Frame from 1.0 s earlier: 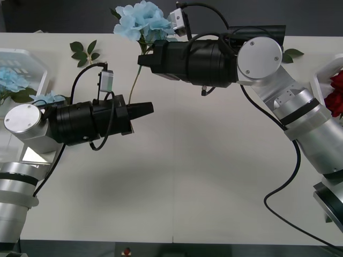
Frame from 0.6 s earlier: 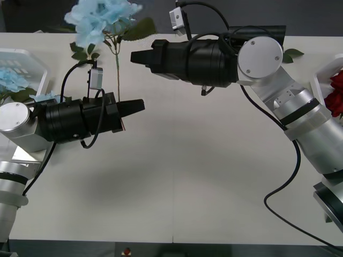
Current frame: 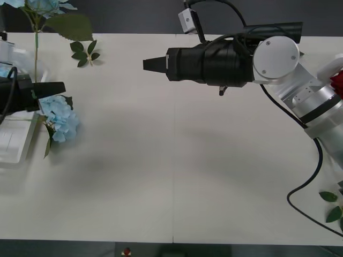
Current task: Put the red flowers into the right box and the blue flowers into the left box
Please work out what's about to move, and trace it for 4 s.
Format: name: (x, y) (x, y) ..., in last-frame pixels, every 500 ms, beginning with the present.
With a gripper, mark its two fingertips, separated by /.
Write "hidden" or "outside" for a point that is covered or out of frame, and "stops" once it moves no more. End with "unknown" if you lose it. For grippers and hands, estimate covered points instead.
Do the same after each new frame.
robot's left gripper: (63, 86)/(63, 86) outside outside outside outside outside (62, 116)/(61, 103) (96, 106)/(91, 93) (122, 112)/(114, 98)
robot's right gripper: (145, 63)/(163, 61) (189, 99)/(200, 82) (196, 106)/(198, 80) (194, 101)/(195, 73) (197, 103)/(199, 75) (202, 108)/(203, 79) stops

